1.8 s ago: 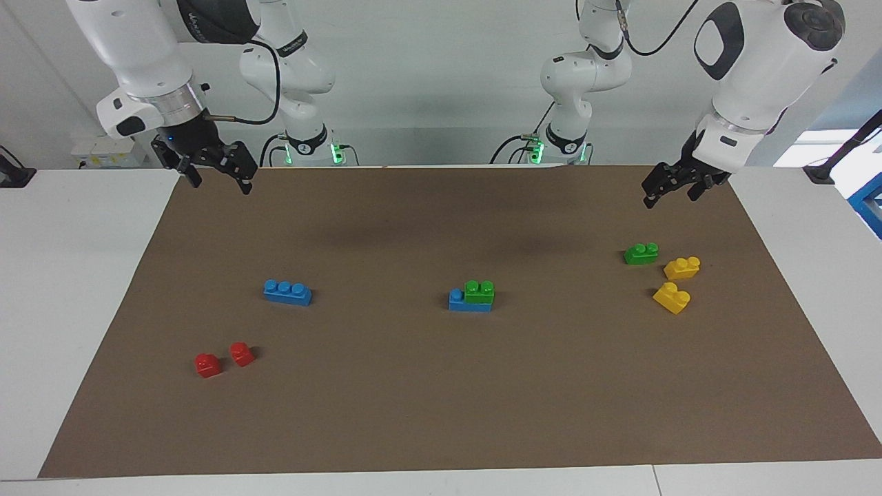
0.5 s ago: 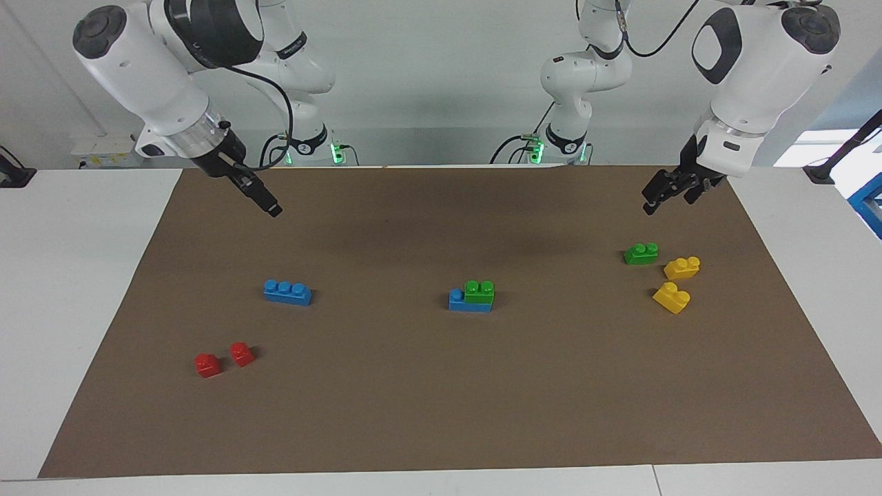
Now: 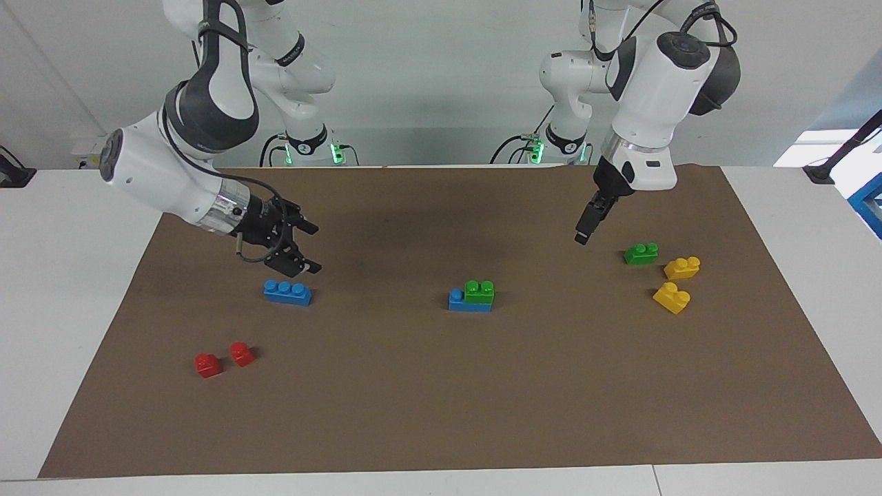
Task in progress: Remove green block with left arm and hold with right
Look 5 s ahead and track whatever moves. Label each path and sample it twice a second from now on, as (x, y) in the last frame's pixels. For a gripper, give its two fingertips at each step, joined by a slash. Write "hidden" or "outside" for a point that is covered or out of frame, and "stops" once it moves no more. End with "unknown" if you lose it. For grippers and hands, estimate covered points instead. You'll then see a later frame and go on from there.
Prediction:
robot's left gripper: (582, 242)/(599, 217) (525, 253)/(527, 223) (504, 264)/(499, 232) (493, 282)/(485, 251) (491, 300)/(482, 268) (489, 304)/(480, 271) (488, 303)/(479, 271) (487, 303)/(479, 271) (487, 303)/(479, 271) (487, 302)/(479, 274) (485, 298)/(482, 286)
robot's right gripper: (317, 234)/(320, 270) (376, 259)/(378, 296) (411, 267)/(417, 302) (421, 272)/(426, 307) (443, 277)/(445, 312) (457, 279)/(460, 313) (458, 280)/(461, 312) (456, 285)/(458, 317) (459, 298)/(459, 310) stops

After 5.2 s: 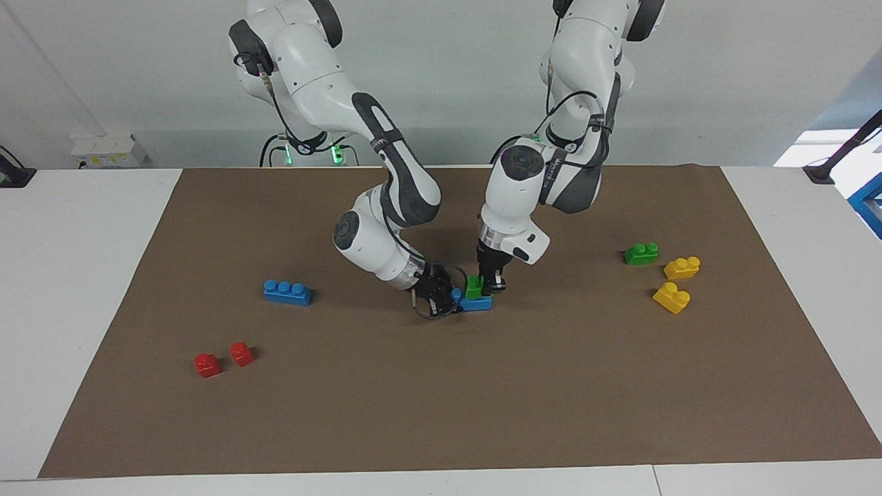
green block: (480, 285) (533, 265) (595, 265) (618, 267) (619, 274) (616, 279) stops
long blue block: (470, 299) (461, 293) (377, 290) (306, 291) (298, 303) (302, 320) (308, 335) (307, 340) stops
robot's left gripper: (487, 295)/(483, 283) (542, 274)/(539, 261) (606, 275)/(608, 263) (623, 277)/(628, 267) (620, 287)/(626, 278) (618, 290)/(625, 282) (611, 293)/(630, 274) (637, 281)/(659, 258) (652, 246)/(686, 231) (651, 206)/(693, 199) (651, 197)/(695, 193)
robot's right gripper: (459, 298)/(460, 310) (450, 293)/(452, 306) (361, 291)/(361, 305) (295, 292)/(296, 306) (289, 307)/(290, 320) (294, 321)/(295, 335) (298, 334)/(298, 348) (297, 338)/(296, 352) (299, 342)/(298, 356) (299, 341)/(297, 356) (299, 328)/(296, 363)

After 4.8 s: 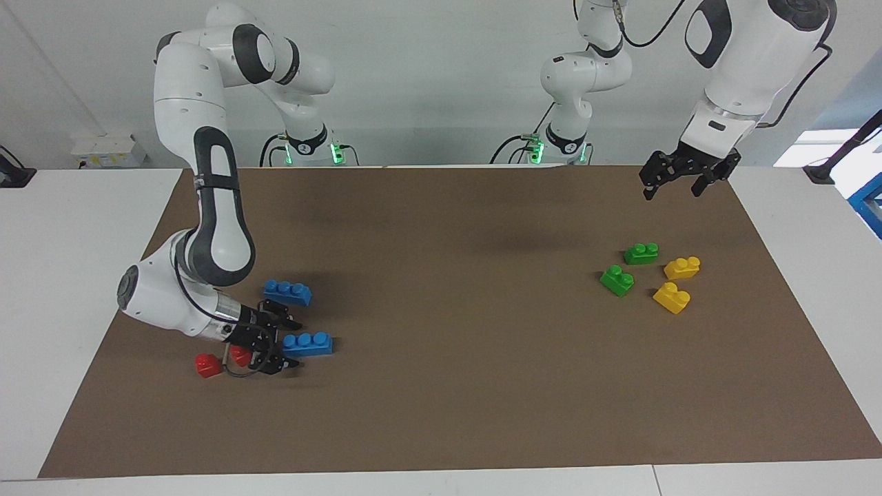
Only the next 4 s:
robot's right gripper: (300, 330)/(297, 363) (294, 316)/(292, 351) (282, 293)/(277, 329) (246, 253)/(247, 288) (204, 238)/(229, 258) (180, 226)/(222, 233) (165, 221)/(212, 228) stops

